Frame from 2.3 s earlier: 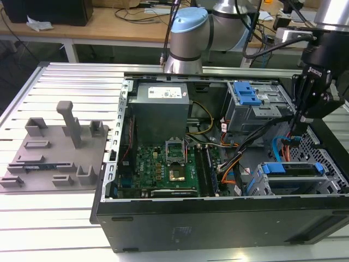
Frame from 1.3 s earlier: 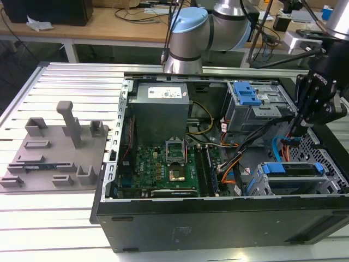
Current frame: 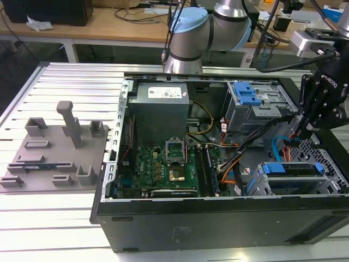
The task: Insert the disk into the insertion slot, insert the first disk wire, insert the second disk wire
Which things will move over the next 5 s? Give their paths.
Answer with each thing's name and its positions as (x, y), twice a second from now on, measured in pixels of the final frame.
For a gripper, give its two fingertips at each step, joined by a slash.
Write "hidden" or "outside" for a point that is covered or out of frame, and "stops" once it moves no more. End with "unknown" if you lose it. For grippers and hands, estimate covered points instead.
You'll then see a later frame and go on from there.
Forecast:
gripper: (302, 133)/(304, 135) (303, 134)/(305, 136) (305, 137)/(307, 139) (308, 141)/(310, 144) (308, 141)/(309, 144) (308, 141)/(309, 144) (307, 140)/(309, 143) (307, 139)/(308, 142) (307, 140)/(308, 142) (308, 142)/(310, 144) (309, 143)/(310, 146)

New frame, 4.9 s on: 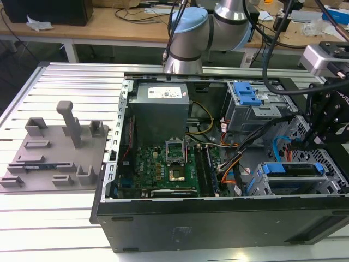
gripper: (309, 143)/(310, 146) (309, 144)/(310, 147) (309, 146)/(311, 148) (309, 147)/(311, 150) (310, 150)/(312, 153) (311, 152)/(312, 155) (311, 153)/(312, 156) (310, 154)/(312, 157) (310, 156)/(312, 159) stops

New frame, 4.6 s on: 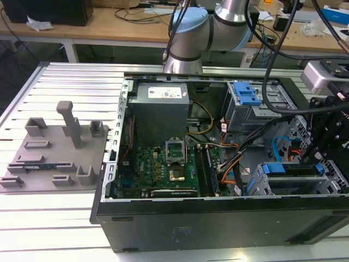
gripper: (309, 157)/(311, 160) (308, 156)/(310, 159) (308, 155)/(309, 158) (308, 156)/(310, 159) (309, 158)/(310, 161) (308, 158)/(310, 161) (308, 159)/(309, 162) (307, 160)/(309, 163) (307, 160)/(309, 163) (313, 146)/(316, 153) (313, 146)/(316, 152)

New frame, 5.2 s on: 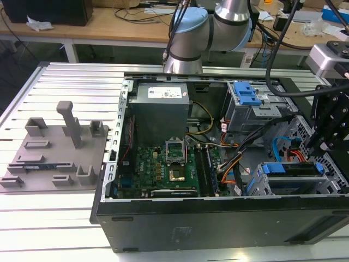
gripper: (313, 146)/(316, 152) (313, 146)/(316, 152) (313, 146)/(316, 152) (320, 138)/(325, 143) (318, 134)/(323, 139) (316, 130)/(323, 137) (315, 130)/(322, 137) (310, 130)/(317, 138) (302, 132)/(308, 139) (299, 134)/(305, 141) (297, 135)/(302, 143)

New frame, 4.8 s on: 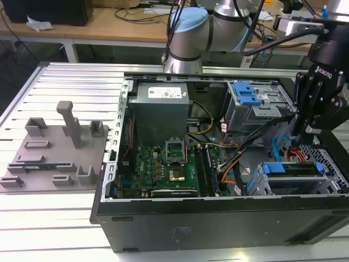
gripper: (298, 135)/(303, 142) (297, 136)/(303, 143) (297, 138)/(304, 145) (297, 138)/(303, 145) (298, 140)/(301, 144) (298, 142)/(300, 144) (298, 142)/(300, 144) (299, 144)/(301, 146) (300, 145)/(301, 147) (301, 147)/(302, 149) (301, 151)/(302, 154)

